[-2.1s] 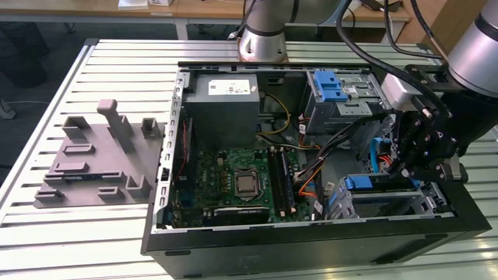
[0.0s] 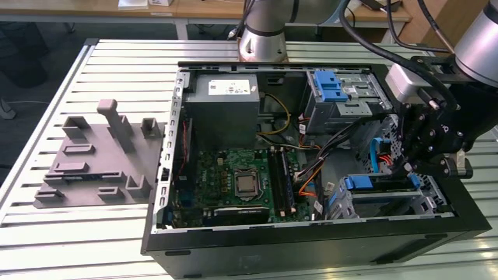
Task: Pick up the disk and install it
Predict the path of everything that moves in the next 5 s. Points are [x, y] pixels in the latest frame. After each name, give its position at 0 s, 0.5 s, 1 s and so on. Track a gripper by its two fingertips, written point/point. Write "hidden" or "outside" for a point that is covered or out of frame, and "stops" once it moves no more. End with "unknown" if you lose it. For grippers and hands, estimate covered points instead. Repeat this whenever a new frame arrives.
black robot gripper: [389, 170]/[394, 175] [389, 170]/[394, 175] [389, 170]/[394, 175] [387, 170]/[392, 175] [384, 170]/[389, 174] [385, 169]/[389, 173] [386, 167]/[391, 172] [385, 167]/[390, 172] [381, 167]/[386, 172] [378, 167]/[383, 172] [377, 167]/[382, 171]

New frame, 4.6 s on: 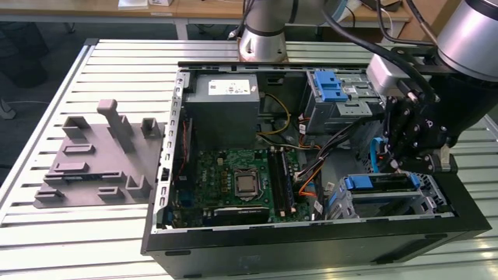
black robot gripper: [377, 167]/[382, 172] [377, 167]/[381, 171] [378, 165]/[382, 170] [380, 163]/[384, 167] [381, 160]/[385, 164] stops

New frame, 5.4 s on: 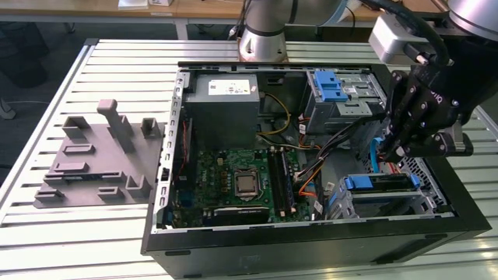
black robot gripper: [381, 156]/[386, 161] [381, 153]/[386, 158] [381, 150]/[386, 155] [380, 147]/[385, 151] [379, 143]/[383, 147] [377, 142]/[382, 146] [376, 143]/[380, 148] [375, 145]/[380, 150] [375, 147]/[379, 152] [374, 149]/[379, 154] [374, 151]/[378, 156]

